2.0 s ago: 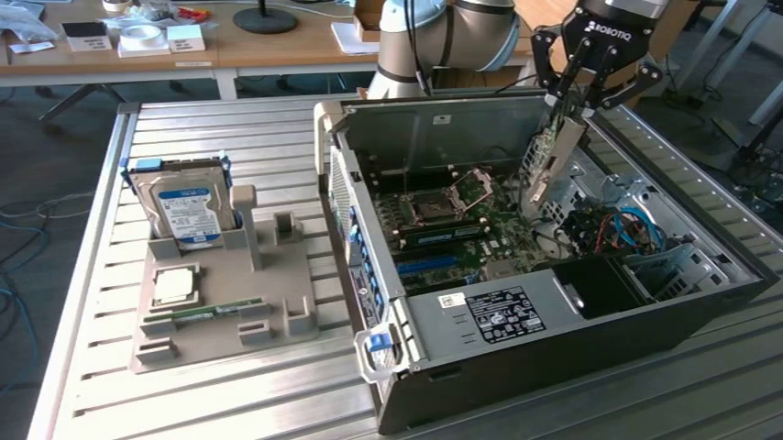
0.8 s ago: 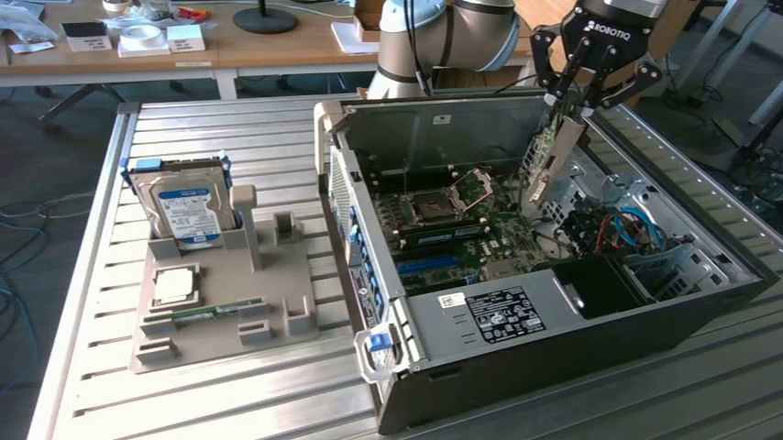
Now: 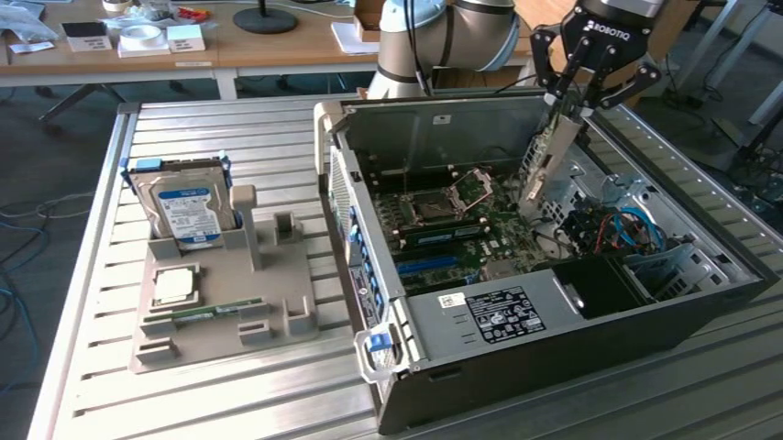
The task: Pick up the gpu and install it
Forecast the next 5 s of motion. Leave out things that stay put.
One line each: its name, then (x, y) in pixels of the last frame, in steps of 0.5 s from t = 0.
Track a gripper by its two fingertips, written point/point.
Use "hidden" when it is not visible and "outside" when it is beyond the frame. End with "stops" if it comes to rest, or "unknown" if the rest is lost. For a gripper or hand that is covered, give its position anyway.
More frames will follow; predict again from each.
graphics card with metal bracket: (547, 154) (545, 152) (544, 150) (542, 148) (540, 145) (539, 141) stops

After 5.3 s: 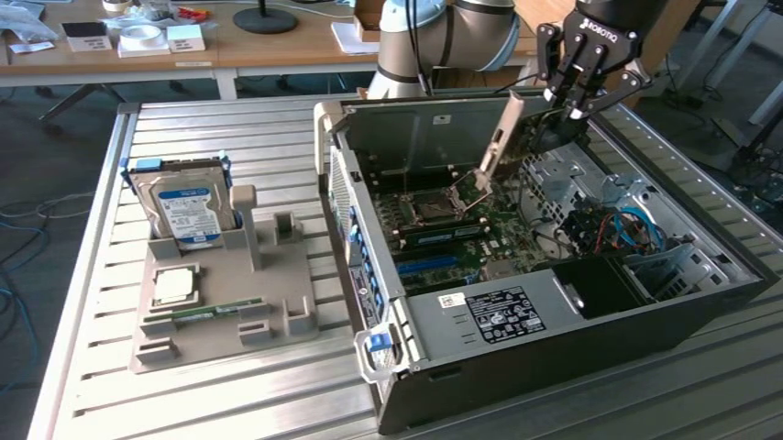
graphics card with metal bracket: (537, 137) (537, 137) (537, 137) (537, 136) (536, 135) (535, 131) (534, 129) (532, 128) (527, 134) (522, 140) (518, 143)
gripper: (548, 122)/(559, 130) (548, 122)/(559, 130) (548, 122)/(559, 130) (548, 122)/(559, 130) (548, 122)/(559, 130) (549, 122)/(558, 131) (549, 122)/(557, 131) (549, 123)/(557, 131) (547, 126)/(555, 134) (539, 132)/(546, 141) (531, 138)/(538, 147)

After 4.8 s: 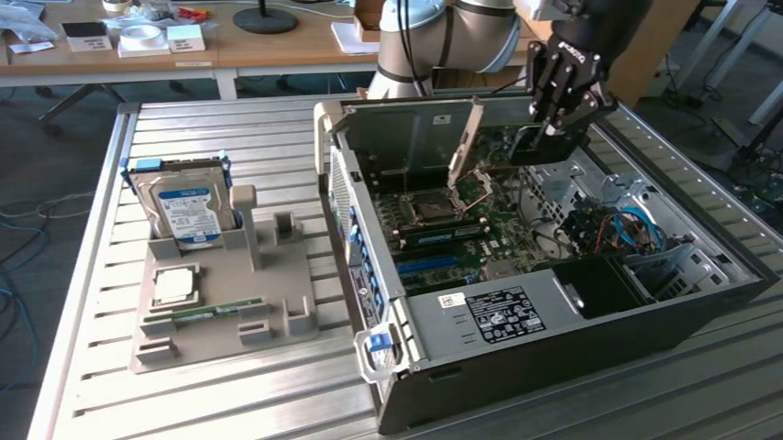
graphics card with metal bracket: (519, 143) (517, 144) (517, 145) (516, 146) (514, 148) (514, 148) (513, 149) (512, 152) (511, 154) (509, 159) (507, 163)
gripper: (533, 136)/(540, 145) (531, 138)/(538, 147) (531, 138)/(538, 147) (530, 139)/(537, 148) (528, 140)/(535, 149) (528, 140)/(535, 149) (527, 141)/(534, 150) (527, 141)/(534, 151) (526, 145)/(532, 154) (524, 148)/(531, 157) (521, 154)/(527, 163)

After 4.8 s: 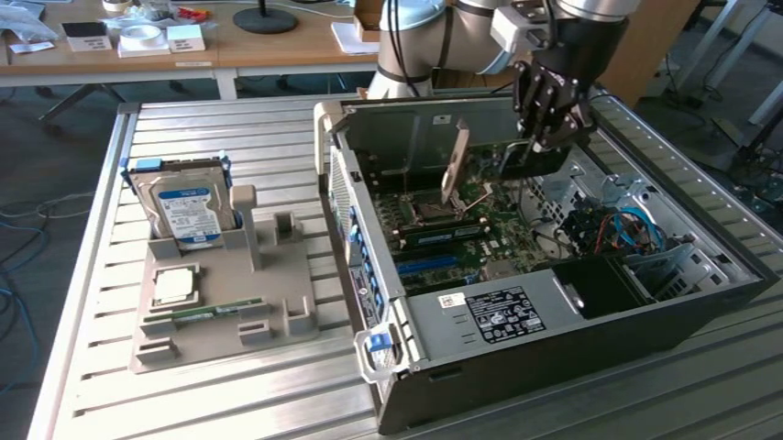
graphics card with metal bracket: (508, 161) (505, 165) (503, 169) (501, 172) (498, 176) (495, 180) (492, 184) stops
gripper: (522, 151)/(529, 161) (518, 157)/(525, 167) (514, 162)/(521, 171) (514, 163)/(520, 172) (511, 166)/(517, 176) (508, 170)/(514, 180) (505, 174)/(511, 184) stops

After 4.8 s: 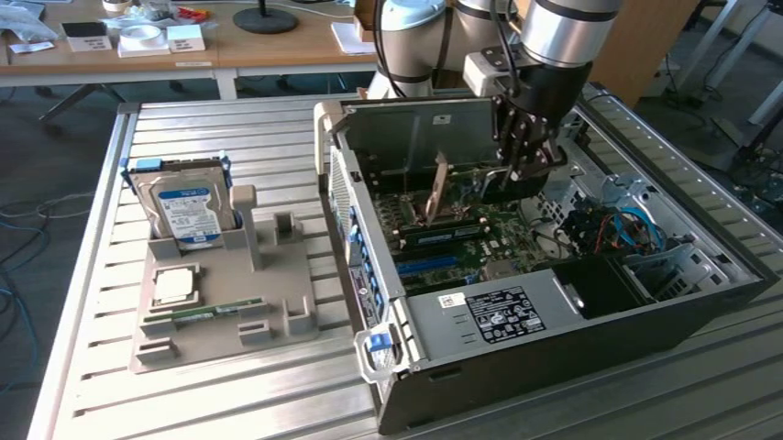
graphics card with metal bracket: (491, 187) (490, 189) (489, 190) (489, 192) (488, 194) (487, 196) (486, 198) stops
gripper: (502, 178)/(508, 187) (502, 179)/(508, 188) (502, 180)/(508, 189) (501, 182)/(507, 191) (500, 183)/(506, 193) (499, 186)/(505, 195) (498, 187)/(504, 196) (495, 188)/(501, 197) stops

